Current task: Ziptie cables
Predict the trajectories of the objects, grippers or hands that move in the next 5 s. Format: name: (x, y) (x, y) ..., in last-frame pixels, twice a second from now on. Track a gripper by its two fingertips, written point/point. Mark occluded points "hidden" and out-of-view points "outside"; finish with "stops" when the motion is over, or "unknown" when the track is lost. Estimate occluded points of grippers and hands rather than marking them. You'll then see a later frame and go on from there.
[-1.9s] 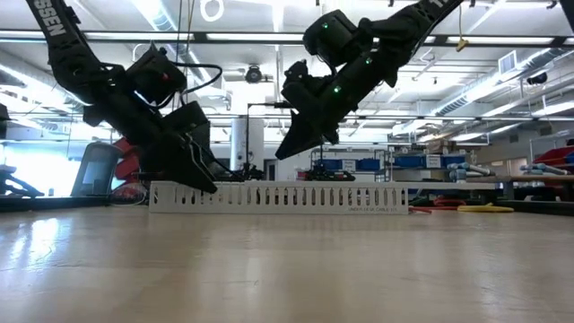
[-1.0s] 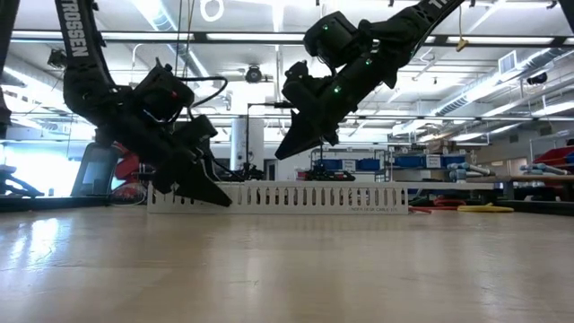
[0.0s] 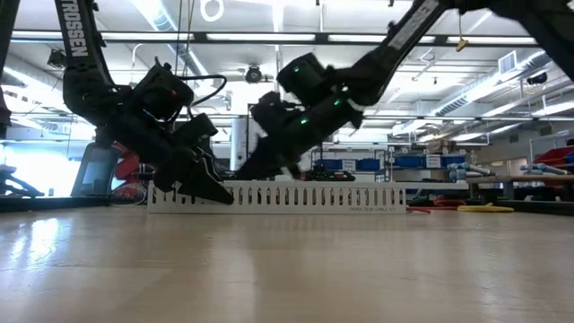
robot's left gripper: (234, 199)/(232, 203) (235, 198)/(232, 203) (233, 187)/(231, 192) (218, 198)/(214, 205) (219, 198)/(216, 202) (220, 196)/(218, 201) (220, 196)/(218, 201) (198, 188)/(192, 193) (195, 189)/(191, 193) (197, 192)/(195, 195) (197, 192)/(196, 195)
robot's right gripper: (246, 197)/(246, 197) (230, 133)/(230, 133) (235, 131)/(235, 131) (237, 133)/(237, 133) (276, 175)/(276, 175) (221, 146)/(221, 146) (225, 142)/(225, 142) (233, 147)/(233, 147) (253, 162)/(253, 162) (271, 177)/(271, 177) (207, 170)/(207, 170)

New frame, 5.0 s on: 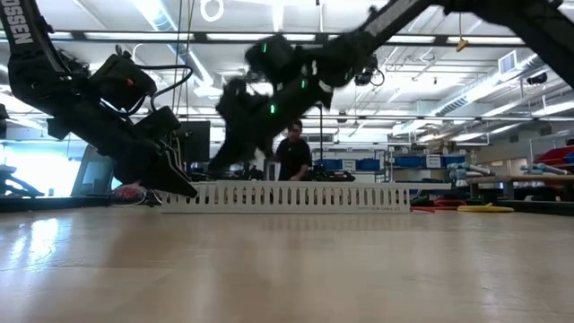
robot's left gripper: (197, 192)/(196, 195) (197, 192)/(195, 195) (197, 192)/(195, 195) (199, 187)/(198, 189) (192, 194)/(192, 196) (195, 192)/(194, 193) (196, 192)/(196, 191) (194, 197)/(194, 197) (188, 199)/(187, 200) (169, 199)/(166, 201) (177, 193)/(175, 194)
robot's right gripper: (207, 170)/(207, 170) (232, 190)/(232, 190) (204, 142)/(204, 142) (234, 137)/(234, 137) (251, 162)/(251, 162) (279, 151)/(279, 151) (291, 157)/(291, 157) (290, 156)/(290, 156) (289, 155)/(289, 155) (285, 149)/(285, 149) (283, 146)/(283, 146)

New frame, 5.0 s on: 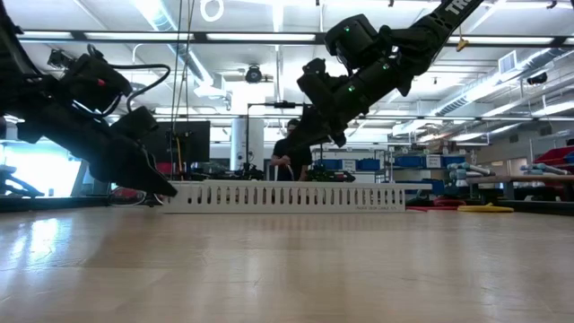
white slotted cable tray: (284, 197) (297, 197) (310, 197) (312, 197) (313, 197) (313, 197) (313, 197) (314, 197) stops
red cable: (421, 209) (428, 209) (435, 209) (436, 209) stops
robot's left gripper: (177, 193)/(175, 194) (191, 195)/(190, 197) (206, 197)/(206, 199) (206, 197)/(207, 199) (207, 197)/(208, 198) (206, 198)/(207, 200) (223, 196)/(224, 201) (227, 206)/(227, 211) (227, 206)/(227, 210) (227, 205)/(228, 211) (209, 191)/(211, 196)
robot's right gripper: (283, 146)/(283, 146) (276, 160)/(276, 160) (226, 178)/(226, 178) (270, 175)/(270, 175) (207, 143)/(207, 143) (269, 140)/(269, 140) (288, 146)/(288, 146) (296, 155)/(296, 155) (215, 186)/(215, 186) (227, 143)/(227, 143) (247, 157)/(247, 157)

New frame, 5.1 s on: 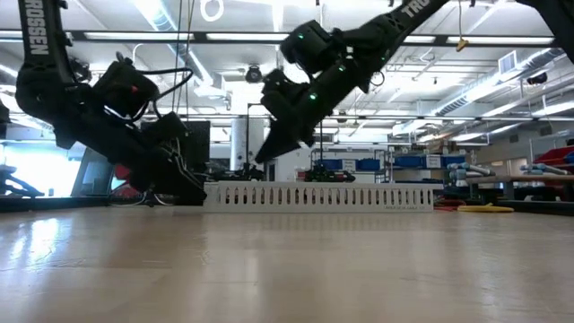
robot's left gripper: (206, 192)/(207, 197) (209, 200)/(211, 209) (212, 201)/(214, 209) (207, 201)/(212, 210) (217, 194)/(223, 201) (231, 211)/(234, 216) (232, 213)/(233, 216) (233, 214)/(233, 215) (235, 213)/(235, 213) (236, 211)/(236, 212) (237, 209)/(237, 209)
robot's right gripper: (253, 159)/(253, 159) (283, 164)/(283, 164) (275, 159)/(275, 159) (275, 159)/(275, 159) (274, 158)/(274, 158) (276, 160)/(276, 160) (279, 160)/(279, 160) (280, 158)/(280, 158) (282, 176)/(282, 176) (234, 162)/(234, 162) (250, 152)/(250, 152)

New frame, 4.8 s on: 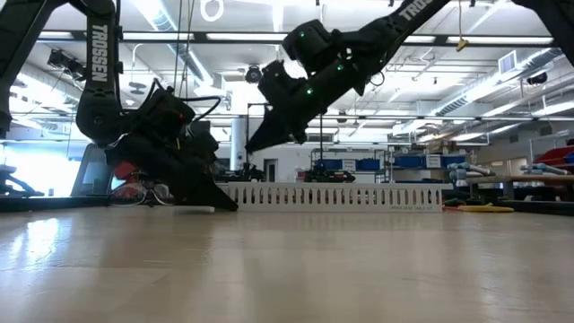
robot's left gripper: (236, 211)/(236, 211) (237, 209)/(238, 208) (236, 206)/(238, 204) (230, 186)/(232, 185) (203, 170)/(204, 169) (213, 177)/(213, 178) (222, 187)/(223, 187) (215, 197)/(217, 197) (215, 198)/(217, 198) (212, 200)/(216, 201) (218, 191)/(221, 191)
robot's right gripper: (247, 150)/(247, 150) (250, 152)/(250, 152) (251, 154)/(251, 154) (253, 157)/(253, 157) (253, 156)/(253, 156) (252, 155)/(252, 155) (253, 157)/(253, 157) (252, 157)/(252, 157) (250, 156)/(250, 156) (250, 158)/(250, 158) (261, 169)/(261, 169)

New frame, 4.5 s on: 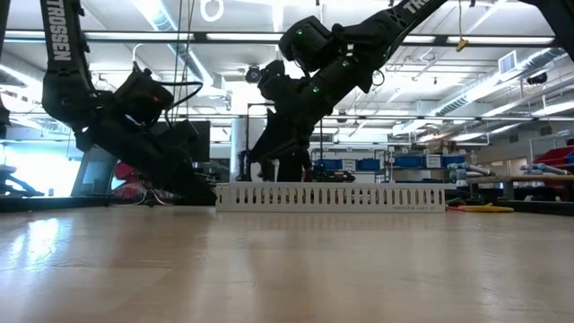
robot's left gripper: (212, 200)/(216, 201) (218, 191)/(221, 191) (233, 204)/(233, 203) (238, 211)/(243, 202) (220, 209)/(221, 207) (222, 210)/(225, 206) (224, 208)/(224, 211) (231, 203)/(232, 204) stops
robot's right gripper: (250, 158)/(250, 158) (261, 169)/(261, 169) (273, 157)/(273, 157) (273, 157)/(273, 157) (273, 157)/(273, 157) (270, 154)/(270, 154) (265, 147)/(265, 147) (264, 146)/(264, 146) (264, 147)/(264, 147) (264, 147)/(264, 147) (273, 155)/(273, 155)

